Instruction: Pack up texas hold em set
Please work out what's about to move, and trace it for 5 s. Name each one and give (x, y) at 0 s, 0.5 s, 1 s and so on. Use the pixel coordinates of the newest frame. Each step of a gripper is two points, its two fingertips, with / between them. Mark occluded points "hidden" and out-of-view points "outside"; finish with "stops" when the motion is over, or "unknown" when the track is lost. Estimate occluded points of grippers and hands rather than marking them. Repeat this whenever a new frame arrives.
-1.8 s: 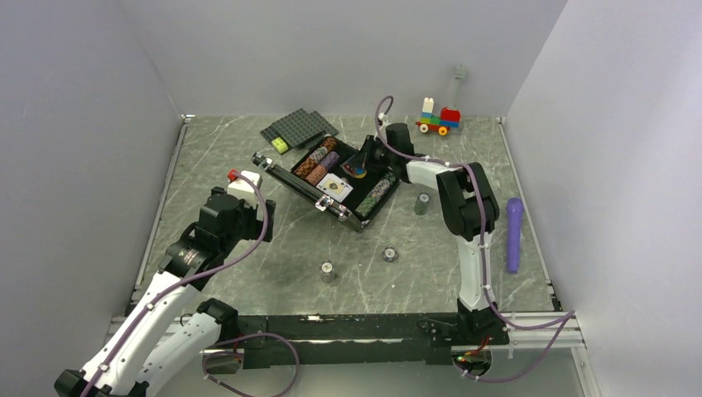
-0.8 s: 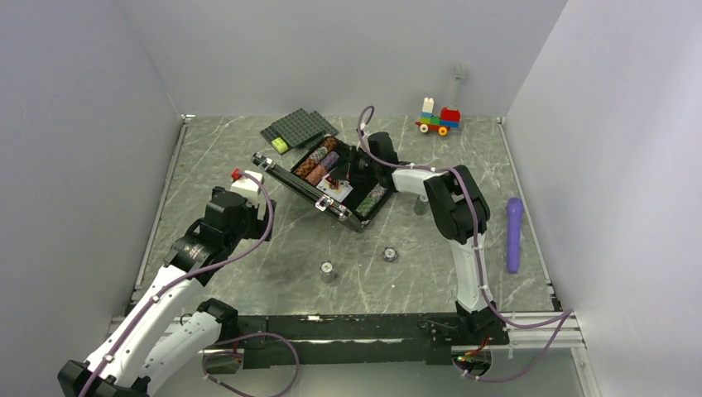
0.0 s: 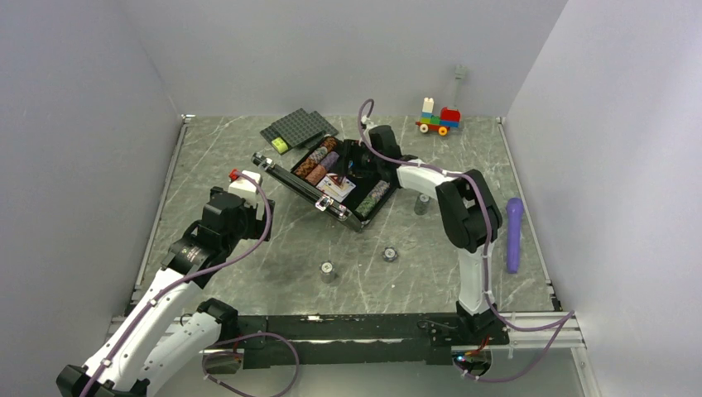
dark green chip stack: (422, 203) (422, 203) (422, 203) (422, 203) (422, 203) (422, 202) (401, 181) (378, 171) (369, 180) stops
robot's left gripper: (234, 209)/(268, 218) (233, 209)/(267, 217) (231, 195)/(266, 201) (231, 190)/(266, 196) (232, 189)/(267, 195) stops
robot's right gripper: (332, 170)/(348, 171) (347, 158)/(366, 157) (399, 170)/(426, 168) (416, 201)/(442, 200) (415, 204)/(435, 204) (416, 203)/(429, 203) (404, 177)/(416, 177) (374, 168)/(384, 169) (366, 176)/(375, 178) (361, 173)/(375, 174) (366, 168)/(381, 168)

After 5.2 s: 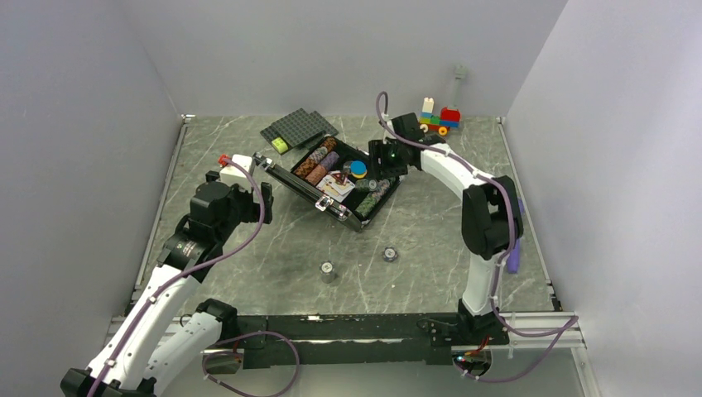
dark green chip stack: (366, 184) (366, 184) (365, 183) (374, 172) (376, 168) (376, 167) (375, 167) (376, 169) (376, 170) (376, 171) (371, 178)
robot's right gripper: (367, 177)/(383, 175) (366, 183)/(380, 180) (366, 187)/(375, 185) (374, 177)/(385, 174) (379, 173)/(389, 170) (378, 169)/(388, 165) (370, 164)/(387, 158) (370, 156)/(389, 152) (374, 162)/(387, 161) (373, 163)/(383, 163) (370, 169)/(379, 169)

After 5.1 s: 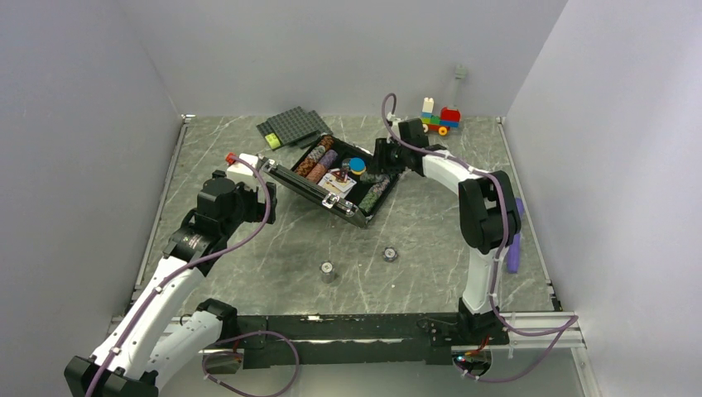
robot's right gripper: (369, 171)/(378, 171) (369, 172)/(380, 171) (373, 164)/(373, 164) (363, 164)/(384, 163) (361, 175)/(380, 173) (361, 181)/(378, 178) (364, 181)/(375, 178) (373, 170)/(385, 168) (369, 170)/(381, 168) (349, 161)/(369, 156) (367, 156)/(385, 152)

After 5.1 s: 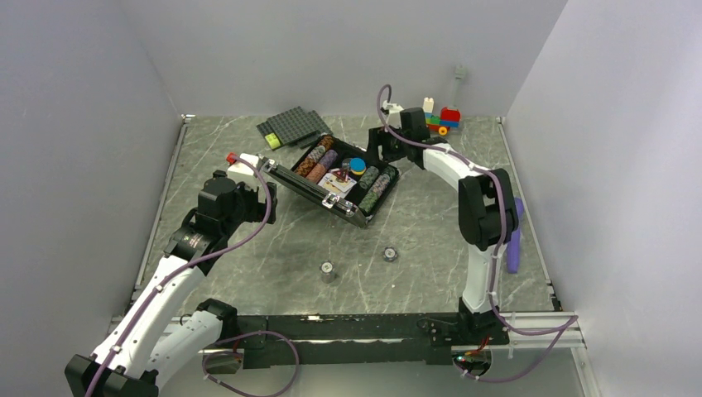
dark green chip stack: (369, 177) (368, 178) (365, 184) (356, 193) stops
robot's left gripper: (243, 192)/(276, 200) (243, 192)/(276, 200) (243, 192)/(276, 200) (243, 192)/(276, 200) (243, 192)/(276, 200) (251, 194)/(284, 206) (318, 238)/(343, 262) (321, 248)/(347, 268) (320, 255)/(343, 270) (323, 263)/(335, 270) (334, 261)/(343, 271)
robot's right gripper: (364, 159)/(381, 154) (360, 171)/(375, 167) (357, 180)/(371, 174) (345, 194)/(357, 186) (344, 197)/(358, 187) (360, 165)/(382, 158) (388, 177)/(415, 175) (393, 180)/(421, 178) (394, 181)/(421, 179) (394, 182)/(422, 180) (391, 196)/(417, 195)

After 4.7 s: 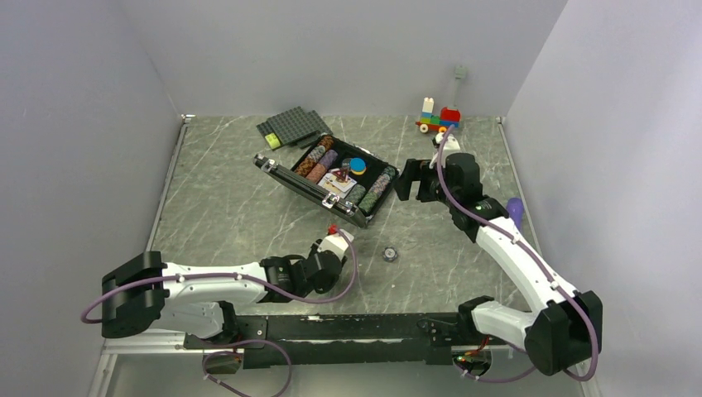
tall gray chip stack: hidden hidden (352, 251) (353, 248) (354, 248) (355, 248) (375, 231) (389, 195) (380, 163) (369, 174) (366, 177)
robot's left gripper: (325, 263)/(335, 271) (343, 255)/(352, 265) (353, 242)/(362, 254) (355, 238)/(364, 250) (357, 238)/(366, 250) (358, 238)/(367, 251) (346, 220)/(369, 250) (281, 196)/(310, 216) (246, 205)/(278, 216) (234, 200)/(268, 209) (234, 201)/(268, 209)
robot's right gripper: (394, 183)/(422, 181) (387, 215)/(408, 215) (376, 231)/(388, 236) (360, 242)/(372, 246) (355, 245)/(366, 247) (356, 244)/(366, 245) (369, 238)/(385, 237) (394, 193)/(414, 191) (374, 160)/(390, 151) (364, 181)/(376, 168) (361, 184)/(374, 171)

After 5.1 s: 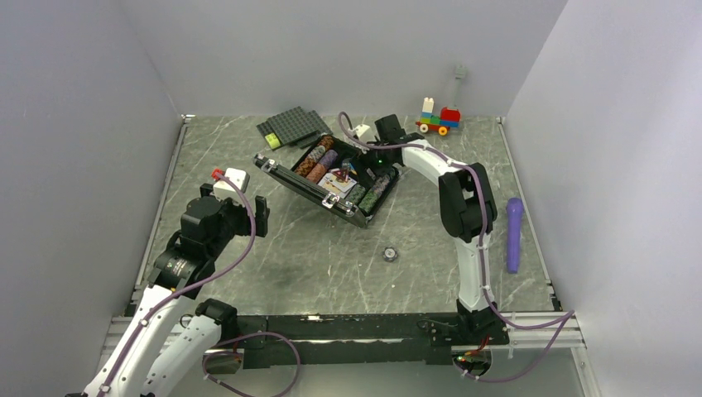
robot's left gripper: (234, 201)/(268, 209) (234, 201)/(268, 209) (234, 201)/(268, 209) (235, 202)/(269, 210) (235, 202)/(269, 210) (234, 201)/(268, 210) (235, 202)/(268, 210) (234, 202)/(268, 210) (261, 212)/(291, 222) (344, 251)/(371, 267) (387, 253)/(413, 271)
robot's right gripper: (361, 184)/(375, 170) (363, 172)/(379, 159) (364, 167)/(378, 158) (363, 176)/(376, 168) (359, 182)/(372, 174) (360, 182)/(375, 173) (397, 159)/(416, 160) (425, 161)/(448, 165) (439, 174)/(463, 184) (442, 175)/(468, 185) (444, 177)/(471, 187)

